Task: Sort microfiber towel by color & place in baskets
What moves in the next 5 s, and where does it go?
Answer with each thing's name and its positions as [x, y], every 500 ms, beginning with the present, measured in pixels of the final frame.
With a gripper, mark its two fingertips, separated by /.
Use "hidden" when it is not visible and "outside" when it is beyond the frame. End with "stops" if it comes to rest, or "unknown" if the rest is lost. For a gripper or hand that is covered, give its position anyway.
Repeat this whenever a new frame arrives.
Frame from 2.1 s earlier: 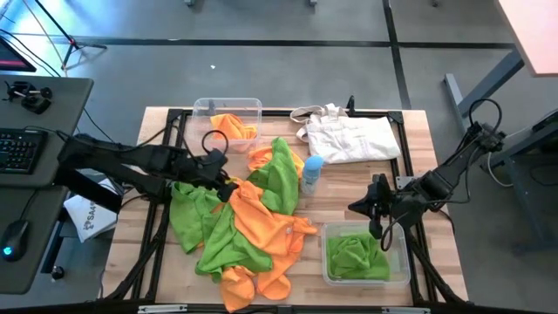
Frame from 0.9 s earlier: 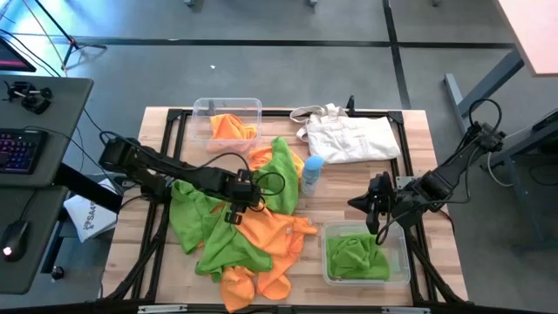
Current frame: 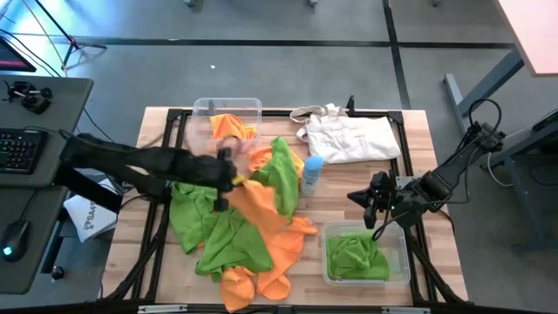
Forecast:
orange microfiber towel: [258, 207] [244, 161] [233, 125] [236, 117] [234, 122] [232, 127] stops
robot's left gripper: [247, 183]/[247, 183] [227, 134]/[227, 134] [213, 97]/[213, 97] [213, 94]/[213, 94] [224, 98]/[224, 98] [236, 115]/[236, 115] [239, 128]/[239, 128] [242, 123]/[244, 123] [234, 127]/[238, 127] [221, 117]/[224, 117] [231, 132]/[232, 132]
robot's right gripper: [347, 196]/[347, 196] [347, 194]/[347, 194] [348, 189]/[348, 189] stops

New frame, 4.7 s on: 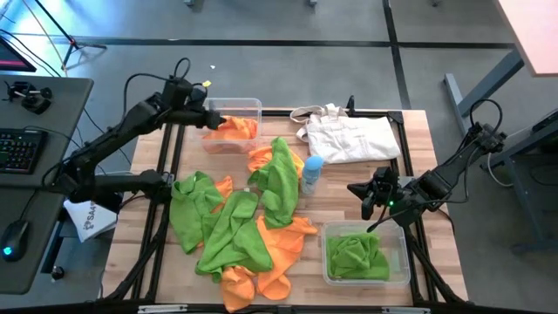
green microfiber towel: [233, 239] [233, 239] [233, 239] [233, 239] [233, 239] [233, 239] [233, 239] [233, 239] [241, 225] [245, 215] [243, 212]
robot's left gripper: [223, 120]/[225, 121] [240, 143]/[240, 143] [244, 180]/[244, 180] [237, 206]/[237, 206] [235, 210]/[239, 213] [228, 211]/[233, 214] [224, 210]/[229, 213] [228, 213]/[228, 214] [236, 193]/[236, 193] [239, 175]/[239, 175] [241, 188]/[241, 188]
robot's right gripper: [347, 187]/[347, 187] [347, 187]/[347, 187] [347, 187]/[348, 187] [347, 192]/[347, 192] [347, 194]/[347, 194] [347, 195]/[347, 194] [347, 195]/[347, 195] [347, 195]/[347, 195] [347, 195]/[347, 195] [320, 206]/[320, 206] [279, 196]/[280, 195]

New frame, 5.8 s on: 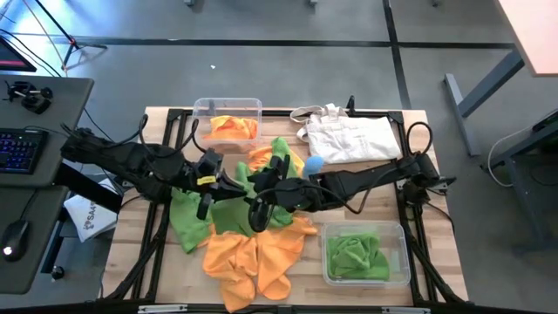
green microfiber towel: [240, 207] [248, 208] [257, 208] [290, 212] [334, 231] [354, 245] [358, 252] stops
robot's left gripper: [246, 193]/[246, 193] [248, 196]/[248, 196] [240, 189]/[240, 189] [240, 187]/[240, 187] [236, 184]/[236, 184] [236, 183]/[236, 183] [236, 184]/[236, 184] [236, 184]/[236, 184] [236, 179]/[236, 179] stops
robot's right gripper: [238, 195]/[244, 180] [244, 192]/[244, 191] [265, 193]/[265, 193] [309, 196]/[309, 196] [365, 214]/[365, 214] [392, 246]/[392, 246] [375, 245]/[375, 245] [361, 250]/[361, 250] [354, 251]/[357, 250] [364, 250]/[373, 247] [343, 213]/[350, 209]

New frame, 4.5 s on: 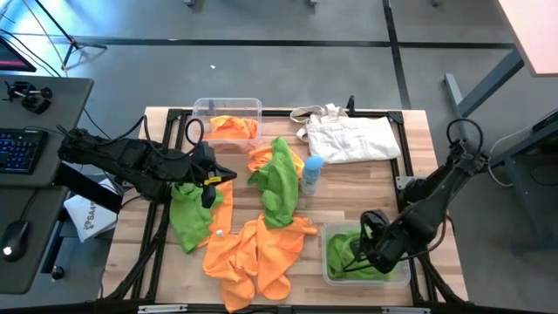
green microfiber towel: [277, 182] [277, 182] [277, 182] [277, 182] [277, 182] [277, 182] [277, 181] [277, 185] [299, 199] [350, 217] [359, 241]
robot's left gripper: [236, 175]/[236, 175] [235, 178]/[235, 178] [228, 189]/[228, 189] stops
robot's right gripper: [364, 250]/[373, 247] [343, 213]/[350, 209] [289, 212]/[294, 204] [283, 219]/[287, 212] [290, 221]/[294, 214] [288, 225]/[292, 217] [291, 219]/[291, 218] [281, 188]/[281, 188] [317, 173]/[317, 173] [361, 200]/[361, 200] [387, 250]/[387, 250]

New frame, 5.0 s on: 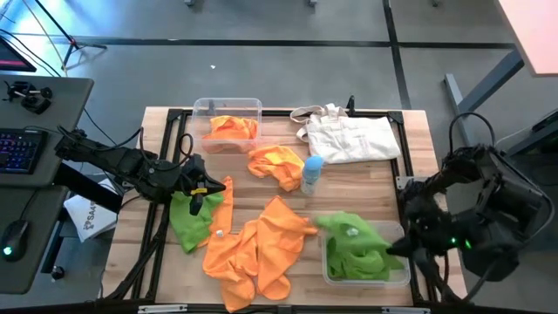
green microfiber towel: [359, 241] [383, 245] [372, 242] [365, 242] [364, 242] [363, 240] [363, 242] [364, 244] [364, 246] stops
robot's right gripper: [387, 250]/[387, 250] [446, 282]/[446, 282] [425, 268]/[425, 268] [367, 247]/[367, 247] [362, 253]/[362, 253] [355, 257]/[355, 257] [356, 252]/[356, 252] [359, 246]/[367, 243] [362, 228]/[372, 225] [364, 226]/[374, 222] [368, 225]/[369, 224]

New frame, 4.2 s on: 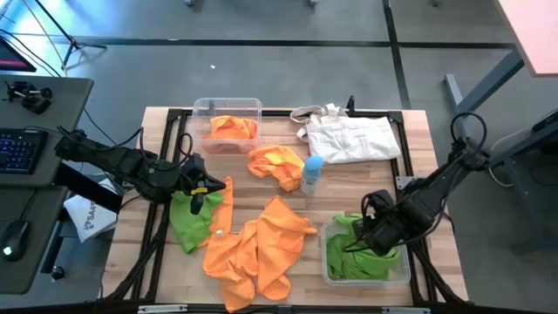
robot's left gripper: [225, 186]/[225, 186] [225, 186]/[225, 186] [226, 185]/[226, 185] [226, 185]/[226, 185] [226, 185]/[226, 185] [226, 186]/[226, 186] [226, 185]/[226, 185] [226, 185]/[226, 185] [226, 186]/[226, 186] [240, 197]/[240, 197] [268, 197]/[268, 197]
robot's right gripper: [368, 226]/[379, 223] [364, 226]/[373, 222] [368, 228]/[368, 227] [380, 250]/[380, 250] [360, 251]/[360, 251] [352, 256]/[353, 256] [351, 256]/[361, 254] [352, 228]/[361, 225] [343, 196]/[346, 195] [350, 187]/[350, 187] [355, 184]/[355, 184]

